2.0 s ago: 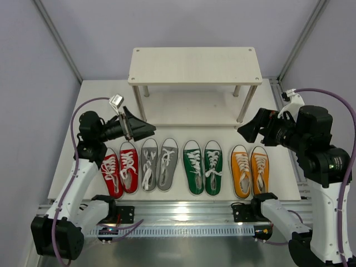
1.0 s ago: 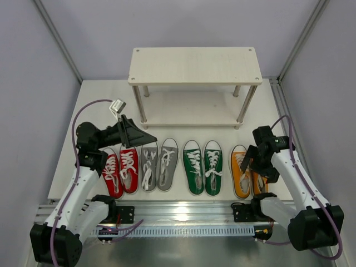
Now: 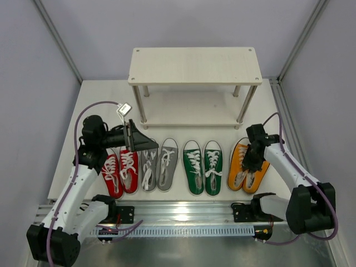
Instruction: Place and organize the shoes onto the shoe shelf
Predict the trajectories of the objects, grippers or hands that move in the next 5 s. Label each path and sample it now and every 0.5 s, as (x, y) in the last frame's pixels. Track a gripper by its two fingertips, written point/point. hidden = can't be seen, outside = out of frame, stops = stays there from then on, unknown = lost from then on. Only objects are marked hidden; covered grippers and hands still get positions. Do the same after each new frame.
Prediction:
orange sneaker: (239, 164) (230, 156) (217, 138) (218, 74) (218, 58) (221, 57) (218, 61) (215, 65) stops
orange sneaker: (258, 169) (249, 157) (234, 136) (241, 68) (240, 56) (240, 60) (239, 62) stops
robot's left gripper: (157, 145)/(158, 145) (156, 144)/(159, 143) (156, 141)/(159, 140) (155, 139)/(158, 140) (154, 141)/(158, 142) (154, 141)/(158, 143) (154, 141)/(157, 143) (154, 142)/(157, 144) (152, 136)/(157, 139) (138, 156)/(154, 153) (141, 174)/(160, 172)
robot's right gripper: (245, 171)/(246, 172) (240, 163)/(241, 163) (225, 145)/(226, 145) (230, 85)/(231, 85) (222, 66)/(223, 65) (228, 66)/(230, 66) (226, 64)/(230, 64) (219, 55)/(235, 56) (220, 61)/(238, 58) (198, 139)/(214, 133) (194, 138)/(212, 132)

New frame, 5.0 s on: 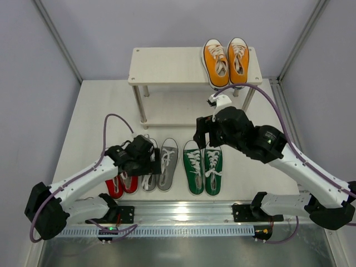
gray sneaker: (149, 165) (149, 165) (149, 165) (149, 165) (149, 165) (150, 165) (150, 164) (151, 164) (152, 164) (152, 161) (150, 149)
gray sneaker: (167, 165) (170, 165) (170, 165) (170, 165) (170, 165) (170, 165) (170, 165) (170, 165) (169, 165) (169, 163) (169, 153)
robot's left gripper: (141, 174)/(160, 172) (147, 164)/(167, 164) (149, 165)/(168, 165) (150, 160)/(170, 157) (149, 168)/(169, 167) (153, 171)/(173, 174) (151, 173)/(170, 177) (150, 165)/(166, 167) (160, 166)/(162, 166) (156, 170)/(156, 170) (154, 167)/(155, 167)
robot's right gripper: (194, 138)/(212, 132) (200, 140)/(218, 134) (202, 143)/(220, 137) (204, 144)/(222, 138) (202, 144)/(220, 139) stops

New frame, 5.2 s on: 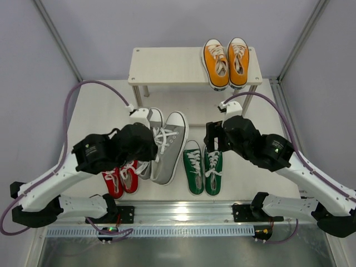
gray sneaker: (150, 144) (146, 105) (145, 67) (144, 51) (145, 52) (146, 52) (147, 58) (148, 63) stops
gray sneaker: (170, 148) (168, 110) (168, 73) (167, 56) (166, 54) (166, 53) (168, 59) (170, 66) stops
robot's left gripper: (156, 148)/(157, 148) (159, 100)/(160, 100) (154, 66)/(154, 66) (151, 56)/(151, 56) (152, 55)/(153, 55) (154, 53)/(155, 53) (153, 54)/(158, 53) (135, 40)/(160, 34) (120, 100)/(142, 96) (114, 123)/(135, 119) (112, 129)/(134, 125)
robot's right gripper: (205, 140)/(223, 135) (210, 137)/(229, 133) (214, 136)/(233, 132) (215, 136)/(234, 132) (217, 136)/(236, 133) (217, 137)/(237, 133) (218, 138)/(237, 134) (218, 137)/(238, 134) (201, 164)/(220, 160) (195, 172)/(214, 171) (205, 171)/(206, 171)

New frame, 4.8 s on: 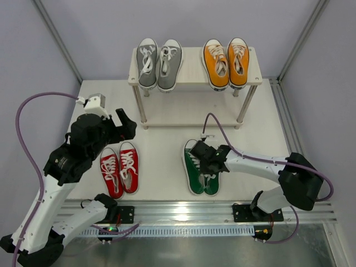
green sneaker: (194, 167) (200, 161) (207, 144) (209, 125) (202, 115) (199, 110) (206, 103) stops
green sneaker: (211, 169) (216, 163) (224, 146) (227, 128) (219, 116) (217, 110) (223, 104) stops
robot's left gripper: (113, 127)/(135, 123) (113, 129)/(134, 125) (111, 131)/(133, 128) (104, 138)/(127, 134) (97, 145)/(120, 140) (94, 148)/(118, 143) (94, 149)/(118, 144) (94, 149)/(118, 144) (94, 149)/(118, 144) (103, 156)/(126, 152) (111, 180)/(132, 172)
robot's right gripper: (204, 172)/(206, 172) (212, 171)/(213, 171) (218, 149)/(220, 149) (221, 128)/(222, 128) (213, 117)/(214, 117) (211, 111)/(213, 111) (216, 103)/(217, 103) (217, 104)/(219, 104) (210, 98)/(226, 99) (185, 127)/(205, 122) (183, 152)/(203, 143)

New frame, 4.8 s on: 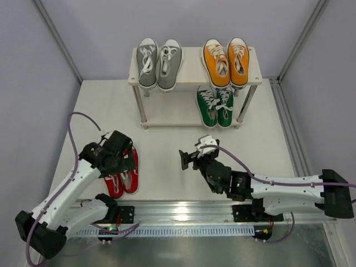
red sneaker: (111, 173) (111, 173) (111, 173) (111, 173) (112, 175) (121, 179) (152, 176) (182, 161) (179, 161) stops
red sneaker: (129, 167) (129, 167) (129, 167) (130, 167) (130, 167) (138, 164) (168, 165) (197, 167) (196, 169) stops
robot's left gripper: (109, 174)/(131, 168) (114, 185)/(134, 175) (115, 179)/(128, 171) (115, 181)/(130, 174) (122, 185)/(127, 182) (137, 180)/(138, 180) (170, 181)/(170, 181) (184, 173)/(185, 173) (179, 169)/(182, 171) (172, 163)/(185, 170) (178, 168)/(189, 175)
robot's right gripper: (181, 149)/(201, 141) (185, 153)/(205, 145) (191, 153)/(211, 146) (193, 154)/(214, 147) (194, 155)/(215, 149) (196, 154)/(217, 149) (210, 151)/(232, 149) (220, 151)/(242, 152) (223, 152)/(245, 153) stops

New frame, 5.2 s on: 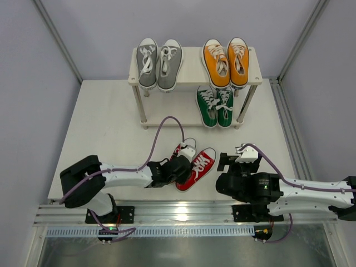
gray sneaker: (170, 66) (170, 66) (170, 66) (170, 65) (170, 63) (170, 60) stops
red sneaker: (179, 161) (179, 160) (161, 146) (158, 122) (157, 110) (158, 104) stops
red sneaker: (196, 170) (194, 169) (180, 150) (178, 125) (176, 112) (176, 104) stops
robot's left gripper: (179, 169)/(187, 174) (181, 168)/(181, 168) (167, 157)/(167, 158) (165, 128)/(166, 128) (165, 113)/(165, 113) (166, 106)/(167, 106) (167, 107)/(167, 107) (163, 101)/(172, 102) (164, 101)/(178, 103) (133, 99)/(133, 99) (117, 69)/(117, 69)
robot's right gripper: (222, 153)/(245, 153) (224, 152)/(247, 152) (224, 152)/(247, 152) (225, 153)/(248, 152) (224, 153)/(247, 152) (222, 154)/(245, 152) (220, 155)/(243, 153) (219, 155)/(242, 153) (215, 155)/(237, 153) (210, 153)/(233, 150) (200, 151)/(223, 144)

